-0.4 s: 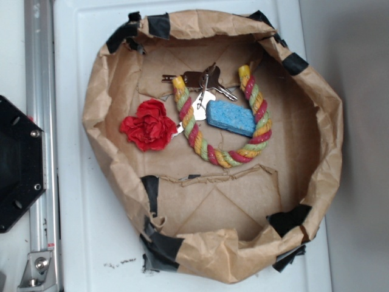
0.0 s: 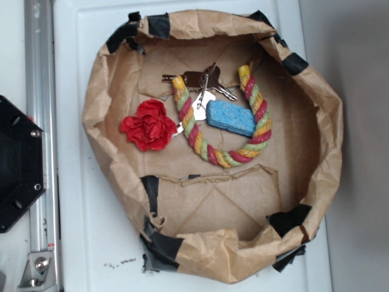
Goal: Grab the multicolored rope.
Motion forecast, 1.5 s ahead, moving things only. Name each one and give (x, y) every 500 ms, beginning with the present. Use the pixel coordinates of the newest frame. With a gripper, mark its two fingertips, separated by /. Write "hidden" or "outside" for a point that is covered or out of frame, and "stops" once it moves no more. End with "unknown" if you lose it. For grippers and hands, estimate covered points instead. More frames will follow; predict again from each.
multicolored twisted rope: (222, 124) (222, 124) (224, 125) (229, 129)
black robot gripper: outside (160, 151)/(163, 105) (218, 159)/(224, 117) (235, 164)/(246, 137)

